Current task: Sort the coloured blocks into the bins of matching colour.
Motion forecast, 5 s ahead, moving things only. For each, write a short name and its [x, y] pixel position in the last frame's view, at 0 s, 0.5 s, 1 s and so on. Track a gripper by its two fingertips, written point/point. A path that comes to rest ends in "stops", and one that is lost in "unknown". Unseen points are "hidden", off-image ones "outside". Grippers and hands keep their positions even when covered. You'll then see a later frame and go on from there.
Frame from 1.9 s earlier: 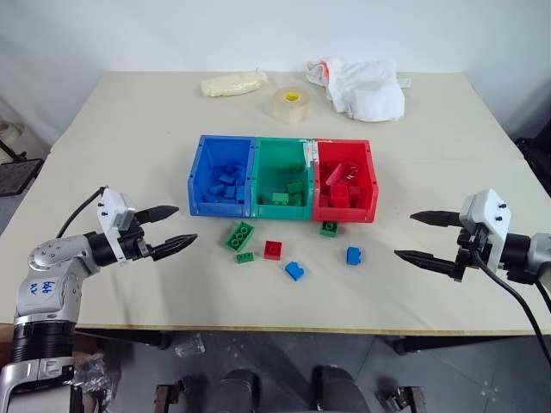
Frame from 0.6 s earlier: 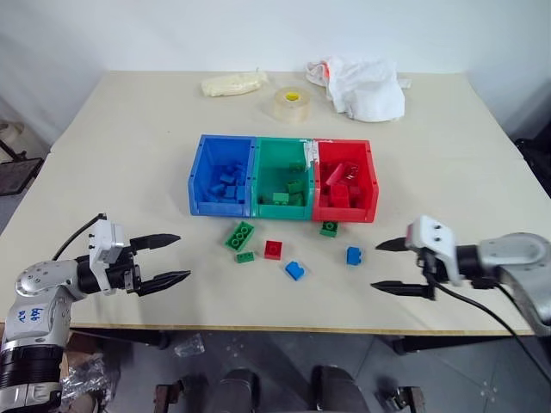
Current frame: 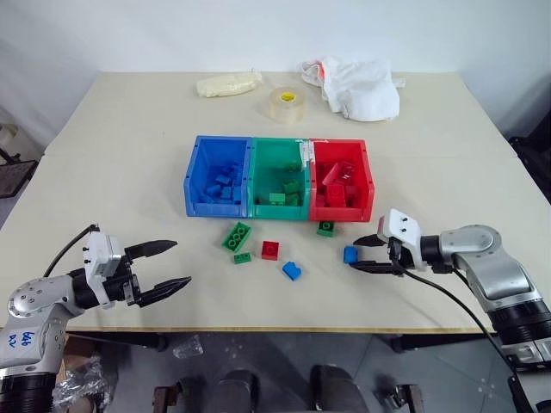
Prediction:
blue block: [350, 255] [342, 229] [244, 164] [232, 173] [220, 182] [210, 187] [212, 187] [208, 187] [206, 187] stops
square green block: [325, 228] [325, 228] [319, 228] [322, 228] [325, 228] [325, 228] [327, 228] [325, 227] [321, 230] [311, 211] [280, 161]
left gripper: [177, 243]/[192, 278] [184, 236]/[198, 271] [191, 222]/[207, 258] [190, 222]/[206, 258] [190, 223]/[205, 258] [189, 224]/[204, 259] [194, 224]/[207, 261] [196, 227]/[209, 263] [196, 227]/[210, 264] [198, 227]/[212, 263] [201, 225]/[214, 262]
right gripper: [353, 244]/[349, 265] [346, 223]/[337, 239] [251, 157]/[241, 174] [308, 190]/[297, 214] [365, 224]/[353, 254] [399, 246]/[385, 277] [356, 233]/[340, 258] [334, 221]/[316, 245] [329, 227]/[314, 243] [322, 208]/[310, 222] [291, 151]/[280, 170]

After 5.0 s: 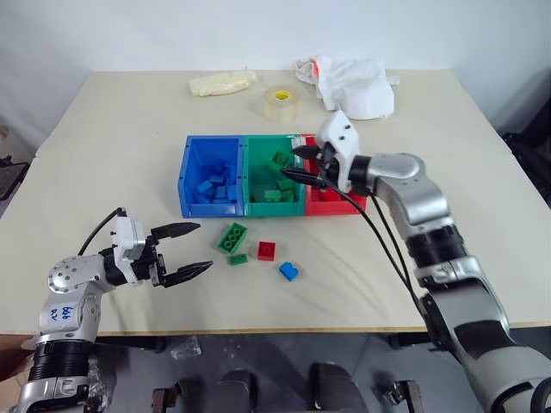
blue block: [204, 187] [202, 187] [208, 186] [209, 185] [210, 185] [206, 186] [199, 188] [192, 188] [199, 187] stops
square green block: [280, 161] [282, 180] [287, 180] [288, 180] [288, 180] hidden hidden [273, 181] [280, 180] stops
blue block: [288, 271] [288, 272] [292, 270] [292, 270] [293, 270] [272, 221] [227, 178] [207, 185] [214, 186] stops
left gripper: [201, 225]/[214, 262] [203, 225]/[215, 263] [199, 232]/[209, 270] [197, 236]/[206, 275] [195, 240]/[203, 280] [191, 240]/[200, 280] [192, 238]/[202, 277] stops
right gripper: [291, 151]/[280, 170] [298, 157]/[284, 190] [391, 238]/[381, 274] [337, 249]/[333, 279] [284, 259]/[285, 284] [268, 210]/[263, 233] [237, 157]/[228, 180] [220, 132]/[206, 167] [306, 195]/[300, 234] [310, 218]/[306, 252] [288, 225]/[284, 252]

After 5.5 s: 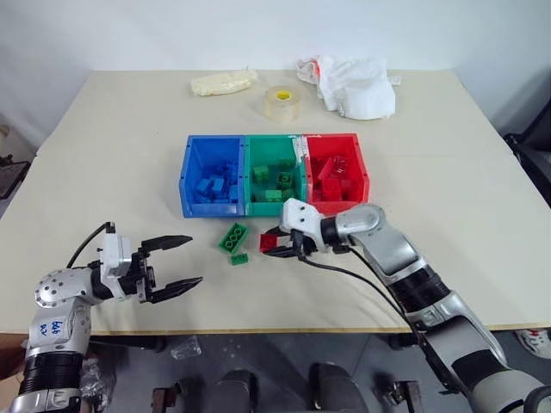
blue block: [203, 186] [203, 186] [202, 187] [202, 186] [207, 185] [212, 184] [213, 184] hidden hidden [213, 182] [215, 182]
square green block: [285, 180] [284, 180] [284, 180] [283, 180] [288, 180] [292, 180] [293, 180] [295, 179] [292, 179] [296, 180] [299, 180]
blue block: [219, 185] [218, 185] [217, 186] [217, 185] [222, 184] [226, 183] [227, 183] hidden [225, 182] [227, 182] [230, 182]
red block: [269, 244] [298, 209] [328, 181] [340, 171] [345, 171] [349, 172] [351, 172] [353, 172] [349, 171] [352, 171] [355, 172]
long green block: [233, 237] [233, 238] [233, 238] [232, 238] [237, 236] [241, 235] [250, 227] [270, 181] [277, 179] [282, 182] [284, 182]
small green block: [239, 259] [239, 259] [239, 259] [239, 257] [245, 252] [251, 247] [254, 250] [256, 251] [252, 251] [255, 251] [257, 251]
left gripper: [193, 238]/[203, 278] [189, 241]/[200, 280] [185, 245]/[197, 283] [185, 252]/[197, 286] [211, 240]/[222, 267] [237, 228]/[246, 247] [249, 217]/[258, 235] [270, 159]/[285, 176] [257, 169]/[270, 202] [200, 232]/[210, 268] [217, 235]/[226, 269]
right gripper: [265, 233]/[263, 253] [310, 215]/[305, 242] [357, 208]/[351, 243] [379, 214]/[374, 252] [370, 213]/[363, 251] [361, 213]/[352, 250] [360, 216]/[350, 252] [362, 218]/[351, 254] [365, 217]/[353, 254] [361, 222]/[355, 261] [361, 224]/[357, 264]

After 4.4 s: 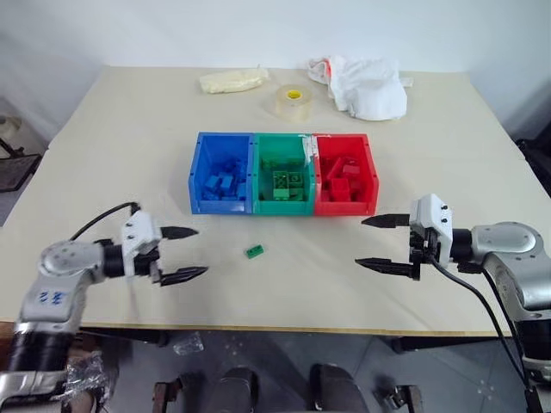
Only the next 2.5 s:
small green block: [254, 251] [257, 250] [255, 251] [268, 195] [273, 165] [271, 165]
left gripper: [199, 232]/[208, 268] [206, 233]/[216, 271] [263, 241]/[267, 262] [274, 186]/[281, 201] [267, 157]/[279, 175] [203, 199]/[217, 226]
right gripper: [361, 222]/[355, 261] [360, 223]/[356, 262] [366, 229]/[360, 268] [369, 227]/[361, 267] [372, 225]/[362, 264] [377, 219]/[370, 256]

